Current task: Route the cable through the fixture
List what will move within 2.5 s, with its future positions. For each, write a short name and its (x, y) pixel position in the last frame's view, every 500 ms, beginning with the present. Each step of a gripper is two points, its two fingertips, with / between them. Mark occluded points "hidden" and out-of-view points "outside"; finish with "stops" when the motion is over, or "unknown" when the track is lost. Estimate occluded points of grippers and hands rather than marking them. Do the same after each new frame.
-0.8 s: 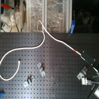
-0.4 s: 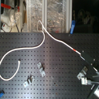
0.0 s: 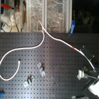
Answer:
robot's right gripper: (93, 42)/(93, 41) (90, 41)/(91, 40) (89, 41)/(89, 40) (86, 41)/(87, 41) (82, 43)/(82, 43) (80, 42)/(81, 43)

